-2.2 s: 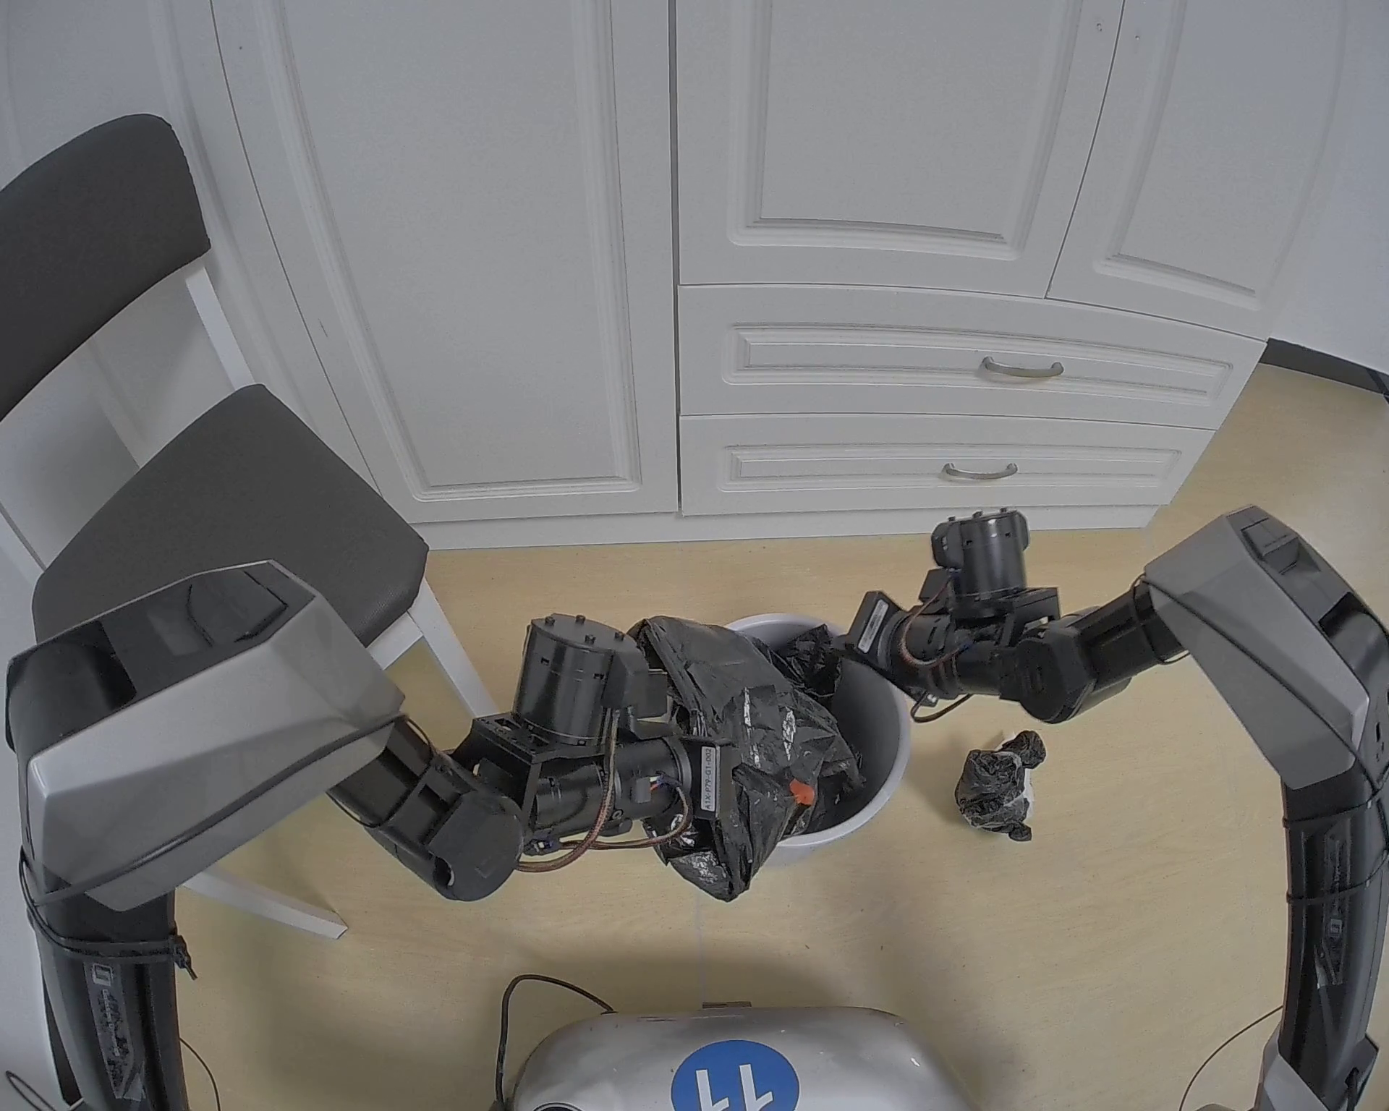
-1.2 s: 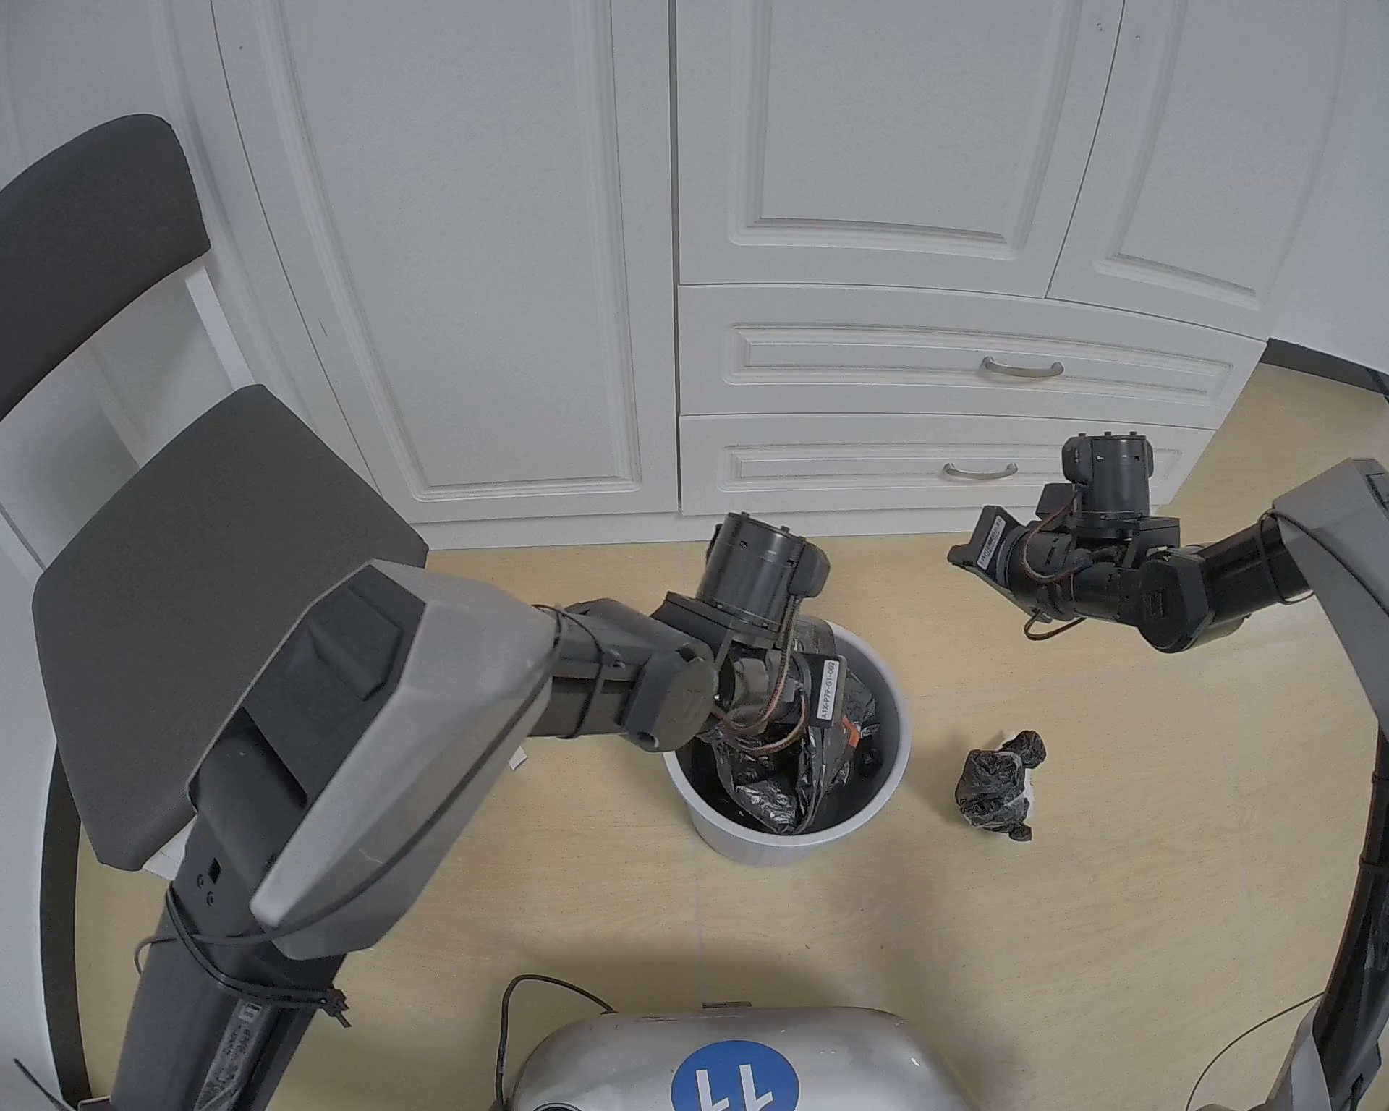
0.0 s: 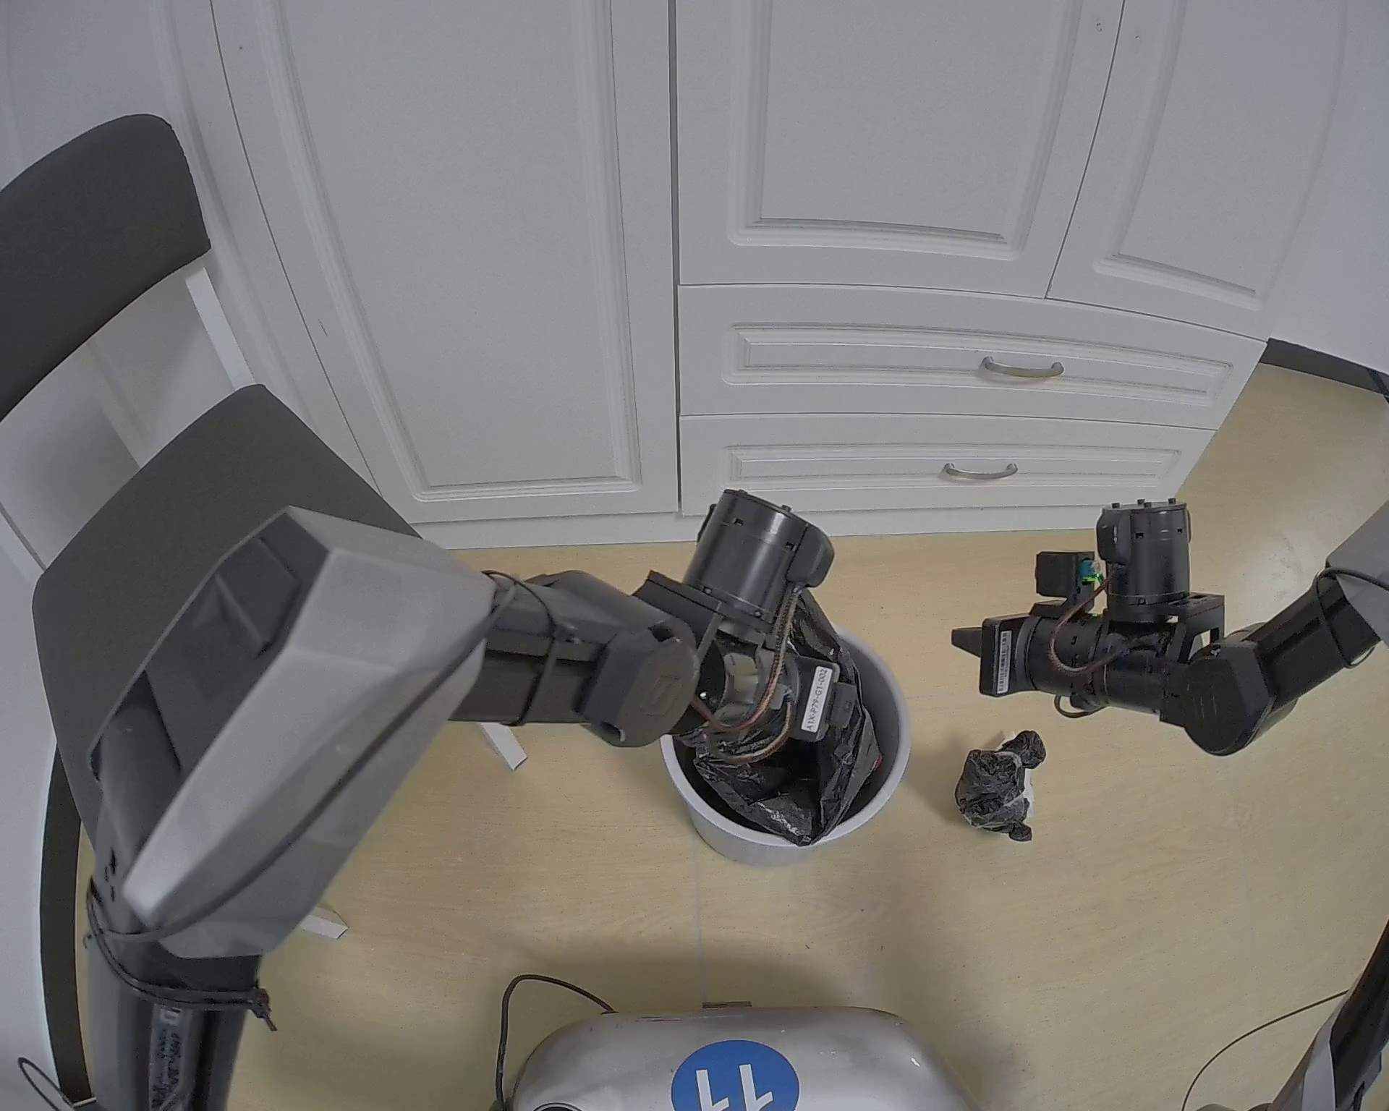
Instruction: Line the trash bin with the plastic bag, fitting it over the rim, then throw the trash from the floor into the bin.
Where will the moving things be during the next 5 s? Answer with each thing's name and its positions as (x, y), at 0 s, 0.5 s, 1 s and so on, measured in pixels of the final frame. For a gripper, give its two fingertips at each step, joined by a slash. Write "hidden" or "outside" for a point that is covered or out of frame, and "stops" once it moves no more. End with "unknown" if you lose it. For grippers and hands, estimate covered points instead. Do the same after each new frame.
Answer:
black plastic bin liner: (784, 727) (786, 714) (788, 714) (791, 714) (797, 713) (808, 705) (830, 694) (827, 721) (810, 757) stops
robot's left gripper: (728, 674)/(842, 701) (664, 670)/(779, 692) (653, 688)/(766, 710) (665, 684)/(776, 704) (697, 679)/(799, 695) (733, 699)/(739, 699) (678, 702)/(684, 703) (635, 743)/(642, 744) (639, 785)/(645, 786) (657, 764)/(664, 765) (649, 758)/(673, 763)
robot's right gripper: (953, 638)/(957, 638) (849, 682)/(853, 681) (807, 667)/(903, 652) (811, 690)/(901, 678) (859, 680)/(863, 680) (881, 670)/(885, 669) (961, 662)/(965, 661) (975, 710)/(980, 708) (947, 766)/(952, 763) (930, 769)/(938, 764) (920, 779)/(1005, 723)

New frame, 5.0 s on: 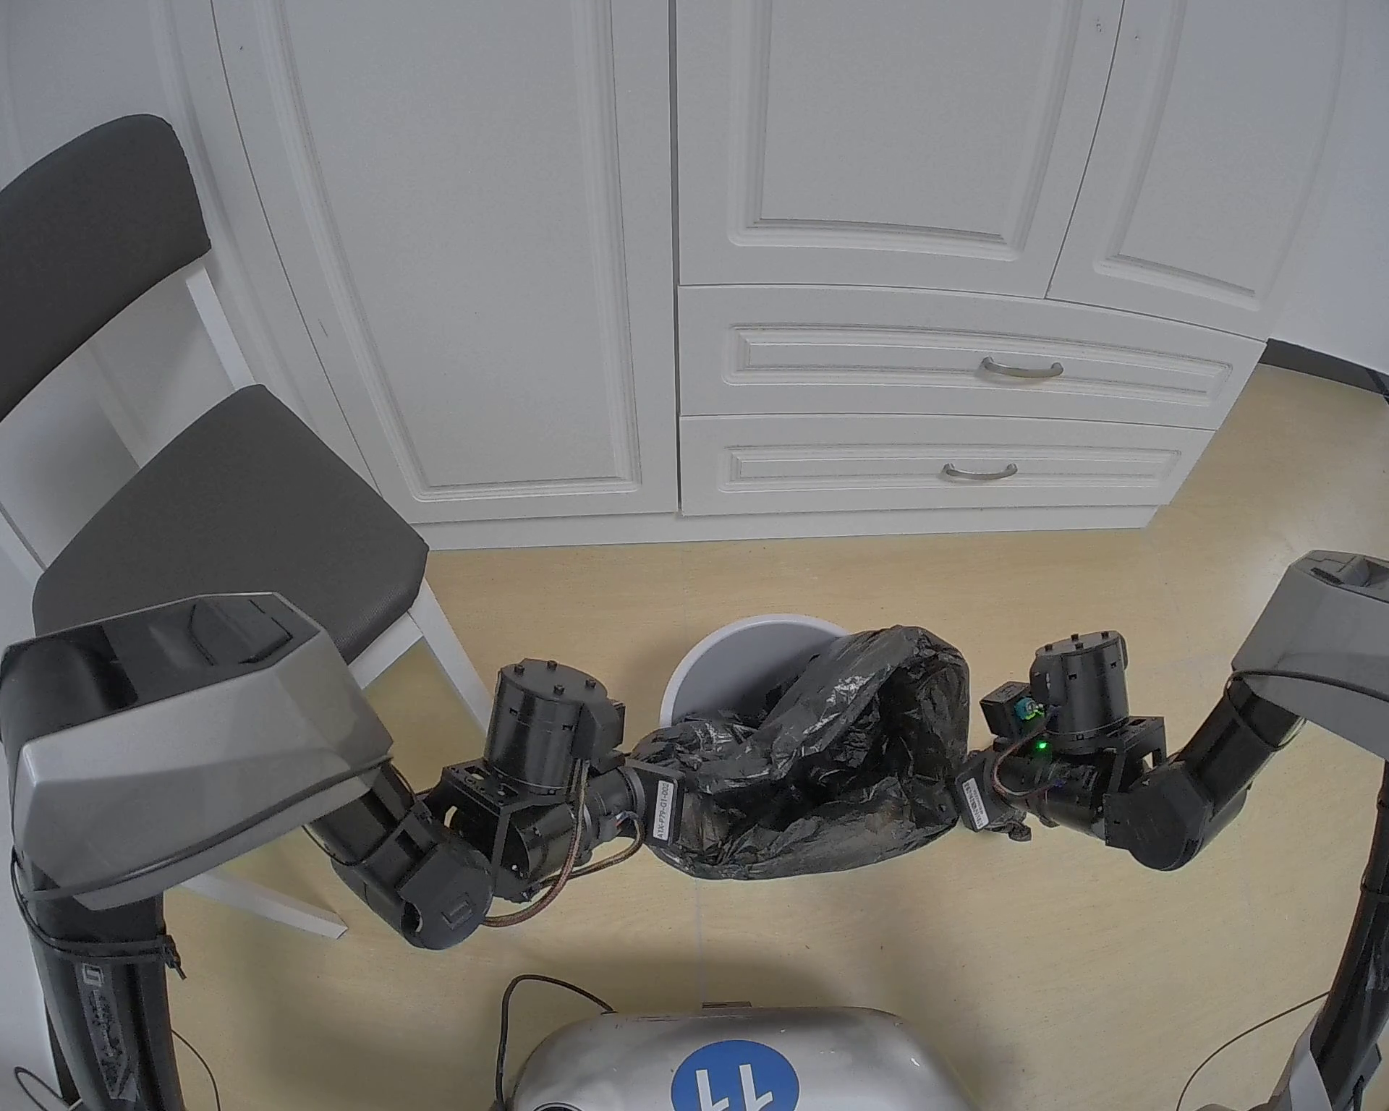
black plastic bin liner: (814, 759) (811, 758) (810, 757) (804, 750) (782, 720) (784, 707) (785, 706) (784, 712) (782, 719) (778, 729) (772, 742)
robot's left gripper: (649, 758)/(673, 763) (596, 731)/(703, 770) (696, 711)/(795, 772) (673, 662)/(758, 732) (605, 577)/(696, 632) (620, 539)/(713, 585) (616, 553)/(709, 592) (606, 605)/(714, 619) (554, 656)/(655, 648) (546, 659)/(641, 648) (528, 687)/(617, 678)
robot's right gripper: (920, 779)/(1005, 723) (906, 728)/(995, 686) (892, 732)/(980, 693) (897, 730)/(985, 692) (899, 696)/(989, 667) (921, 664)/(1010, 644) (919, 662)/(1008, 643) (897, 642)/(983, 647) (906, 635)/(985, 650) (904, 664)/(979, 682) (900, 696)/(975, 711)

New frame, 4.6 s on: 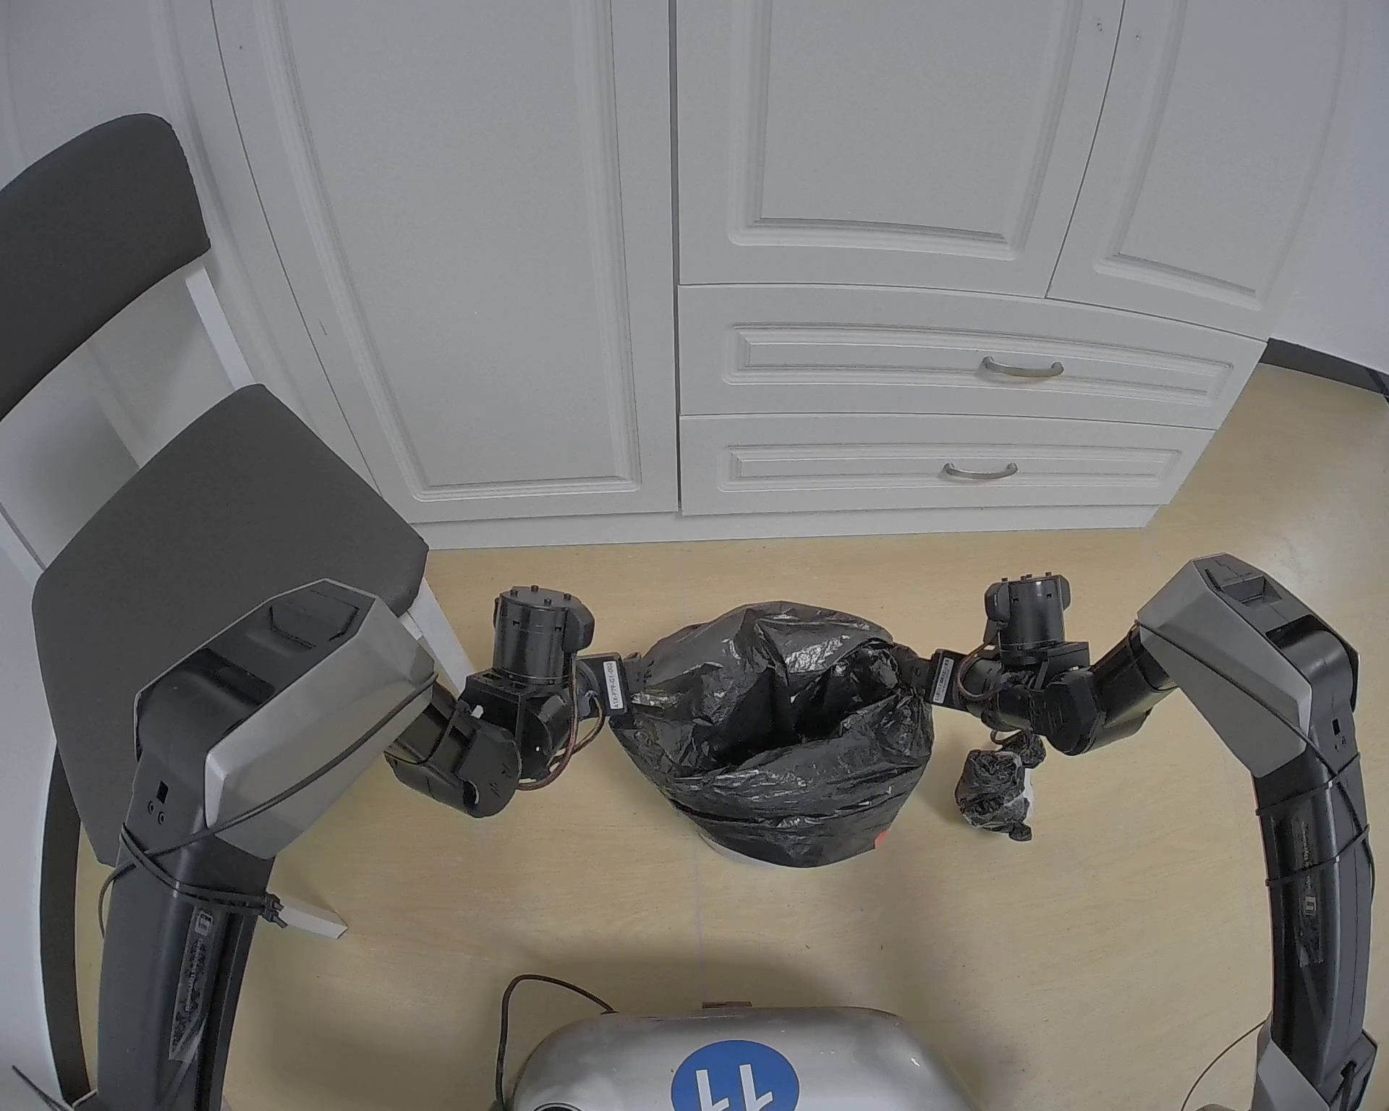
robot's left gripper: (540, 667)/(633, 657) (528, 691)/(618, 682) (519, 699)/(608, 691) (479, 731)/(578, 738) (396, 696)/(509, 708) (374, 682)/(489, 691) (430, 670)/(547, 681) (553, 665)/(663, 697) (640, 654)/(733, 701) (629, 639)/(717, 686) (594, 591)/(684, 633)
robot's right gripper: (903, 670)/(978, 687) (899, 704)/(974, 719) (905, 692)/(983, 705) (873, 681)/(964, 666) (769, 771)/(854, 711) (711, 890)/(789, 816) (695, 927)/(775, 854) (815, 751)/(911, 694) (982, 603)/(1068, 582) (998, 597)/(1080, 582) (974, 614)/(1056, 597)

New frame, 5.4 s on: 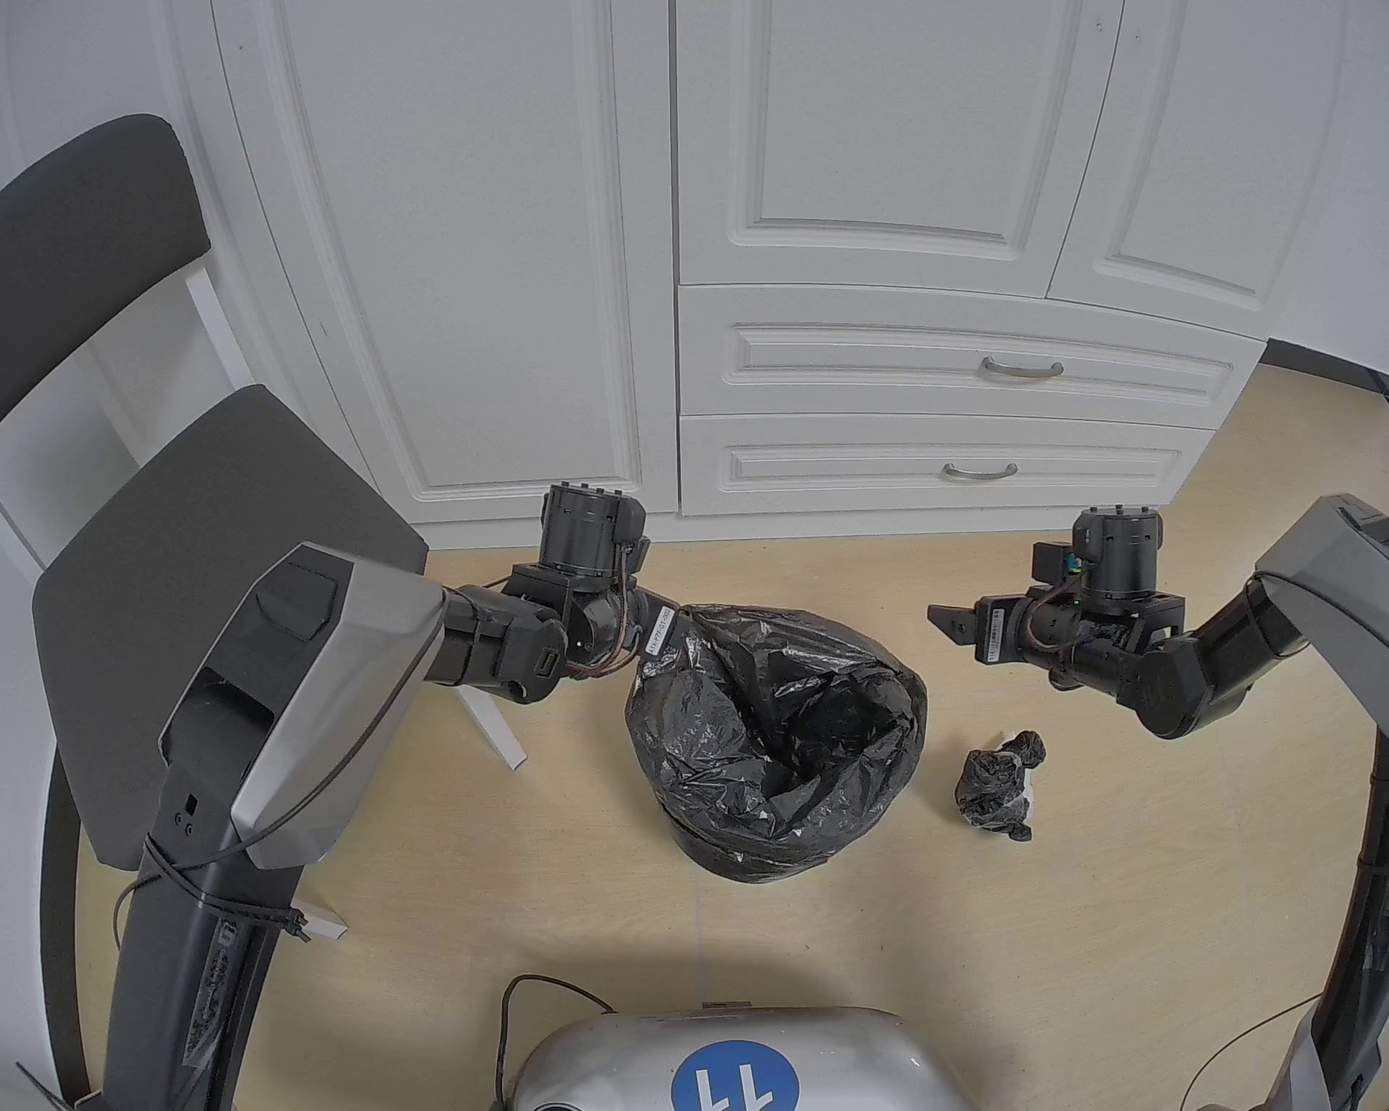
robot's left gripper: (591, 574)/(681, 612) (590, 599)/(681, 625) (584, 622)/(684, 633) (559, 640)/(653, 643) (560, 658)/(649, 660) (573, 699)/(659, 704) (562, 688)/(648, 691) (565, 696)/(651, 700) (571, 700)/(657, 704) (562, 705)/(648, 710) (517, 712)/(612, 722)
robot's right gripper: (933, 611)/(1015, 605) (893, 633)/(975, 624) (902, 620)/(984, 617) (887, 651)/(968, 647) (896, 645)/(977, 642) (897, 650)/(977, 647) (927, 680)/(1003, 680) (900, 742)/(974, 742) (884, 717)/(957, 717) (897, 718)/(970, 717) (961, 679)/(1035, 667)

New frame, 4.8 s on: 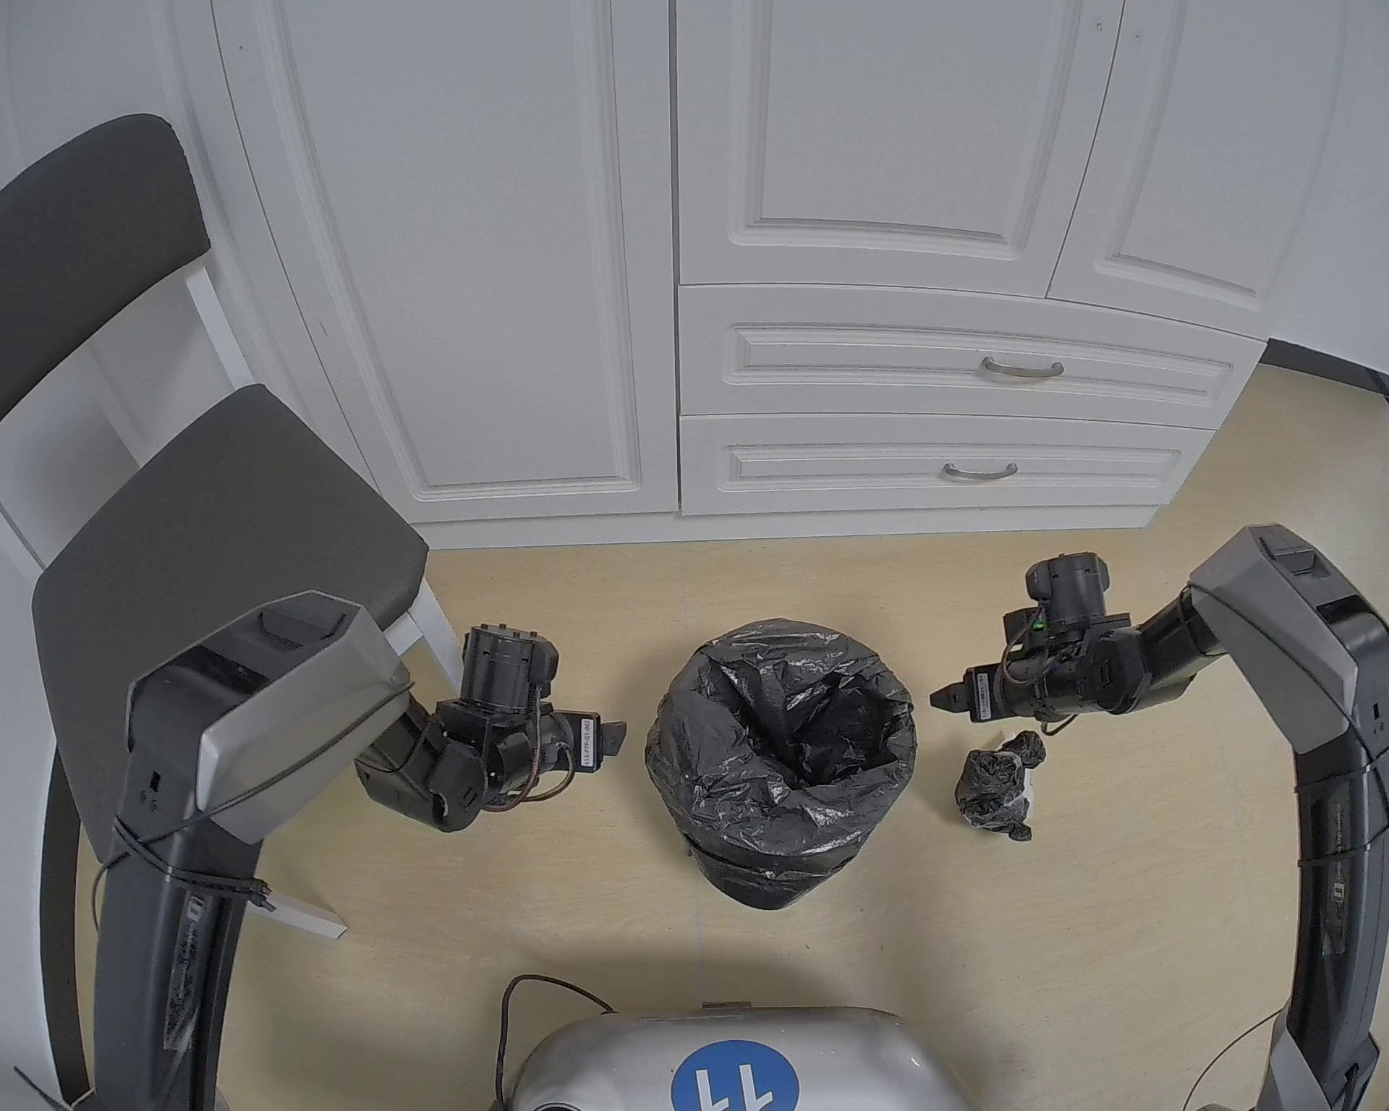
robot's left gripper: (531, 718)/(620, 725) (557, 691)/(660, 709) (613, 680)/(720, 703) (635, 683)/(735, 711) (607, 749)/(704, 779) (603, 753)/(705, 777) (602, 757)/(706, 779) (589, 763)/(694, 786) (587, 767)/(692, 790) (588, 766)/(693, 789) (597, 776)/(702, 800)
robot's right gripper: (936, 700)/(1010, 688) (1010, 643)/(1078, 637) (1030, 642)/(1096, 636) (1031, 645)/(1096, 639) (1026, 653)/(1091, 643) (943, 659)/(1015, 636) (805, 689)/(889, 654) (720, 660)/(804, 680) (691, 635)/(767, 678) (696, 583)/(758, 637) (704, 589)/(765, 641)

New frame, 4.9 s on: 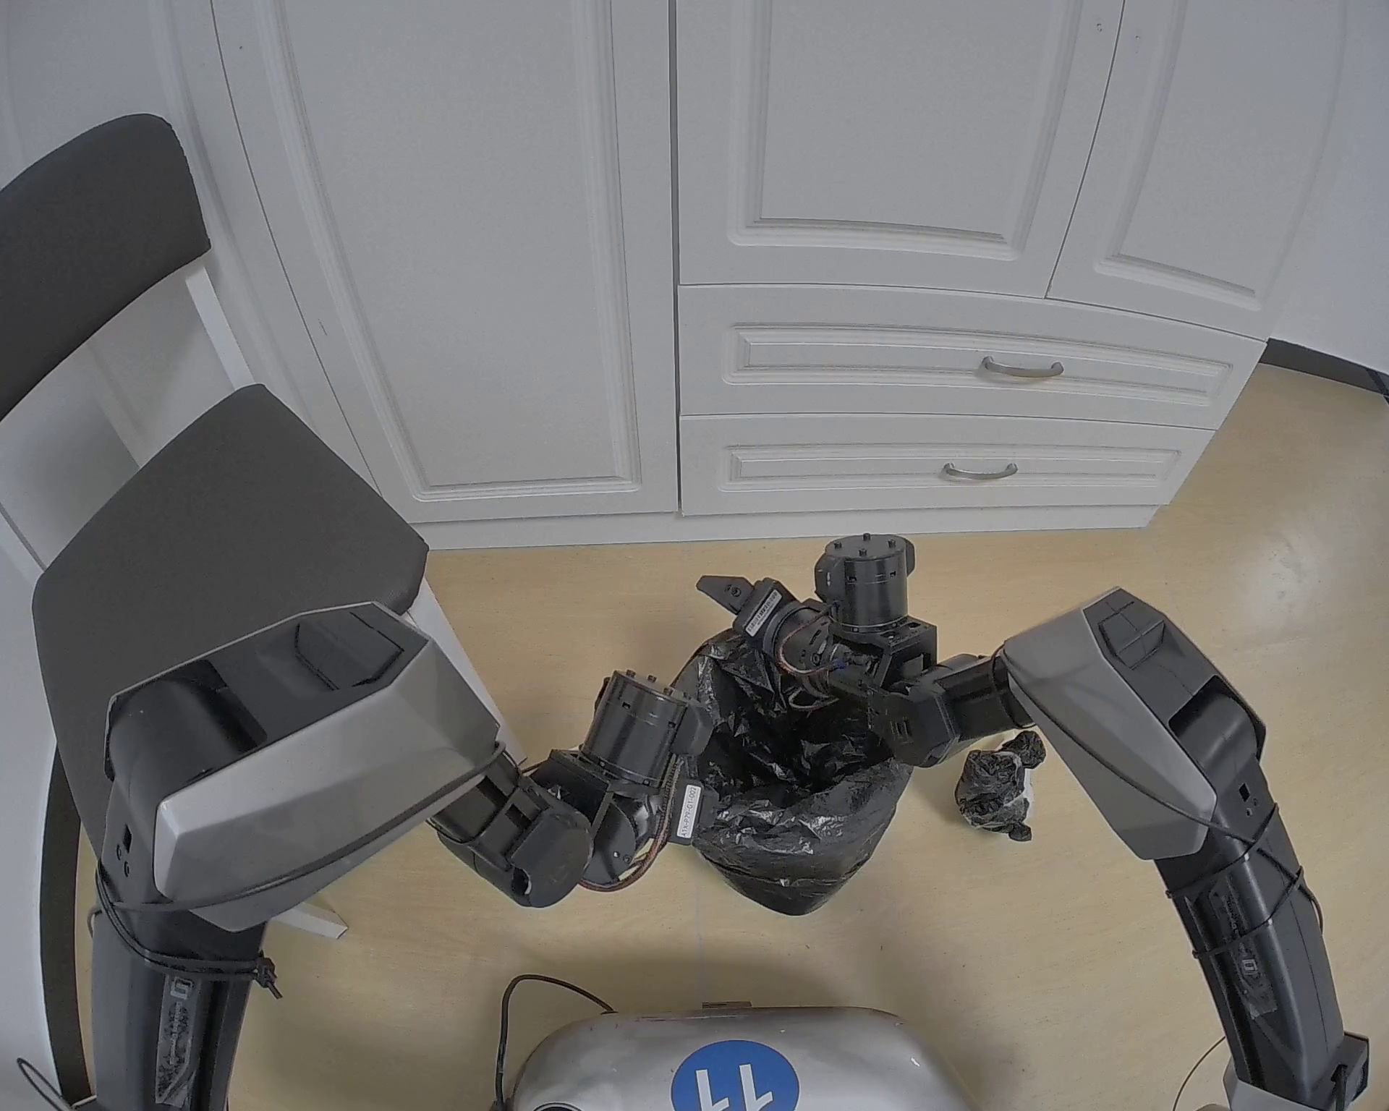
robot's left gripper: (594, 766)/(700, 788) (608, 807)/(714, 835) (595, 776)/(705, 801) (547, 775)/(663, 800) (526, 755)/(648, 779) (489, 713)/(621, 731) (409, 710)/(548, 729) (353, 745)/(493, 787) (323, 714)/(451, 767) (291, 688)/(416, 767) (301, 638)/(430, 713)
robot's right gripper: (703, 585)/(762, 638) (700, 587)/(766, 637) (724, 648)/(806, 673) (772, 795)/(853, 792) (788, 777)/(868, 776) (877, 690)/(960, 696) (1079, 717)/(1164, 686) (1195, 702)/(1274, 640) (1213, 816)/(1287, 757) (1112, 758)/(1194, 734) (1042, 779)/(1119, 772)

